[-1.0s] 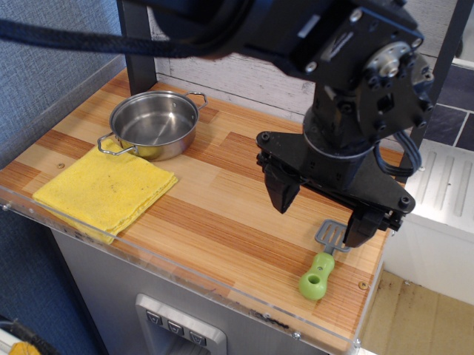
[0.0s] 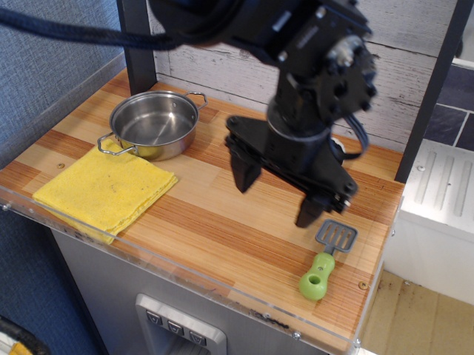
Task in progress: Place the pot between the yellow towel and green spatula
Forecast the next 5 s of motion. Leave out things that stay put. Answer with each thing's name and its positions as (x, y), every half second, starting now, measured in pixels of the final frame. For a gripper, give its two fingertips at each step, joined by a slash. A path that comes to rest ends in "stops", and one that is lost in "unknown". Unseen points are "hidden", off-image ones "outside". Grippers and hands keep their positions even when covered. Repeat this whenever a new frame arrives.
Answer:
steel pot: (154, 126) (154, 126) (154, 126) (154, 126) (154, 126) (152, 124) (150, 123) (153, 126) (161, 102) (211, 123) (242, 170)
black robot gripper: (243, 192)/(301, 226) (218, 161)/(267, 193) (215, 135)/(258, 166) (185, 126)/(227, 157) (155, 118)/(196, 148) (162, 130)/(189, 150) (170, 143)/(183, 153) (178, 152)/(185, 158) (190, 129)/(199, 135) (243, 158)/(252, 165) (270, 210)/(281, 218)

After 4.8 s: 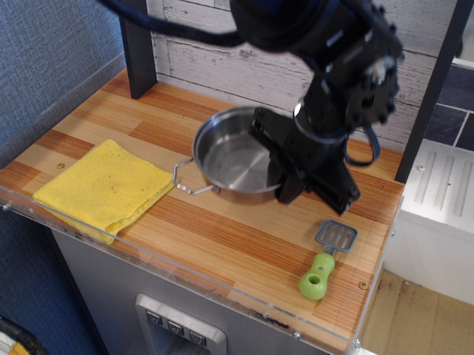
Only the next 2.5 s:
steel pot: (243, 155) (241, 192) (238, 215) stops
black robot gripper: (273, 196)/(284, 203) (266, 232)/(276, 240) (260, 254)/(270, 263) (253, 235)/(286, 265) (252, 211)/(299, 256) (259, 183)/(308, 229)

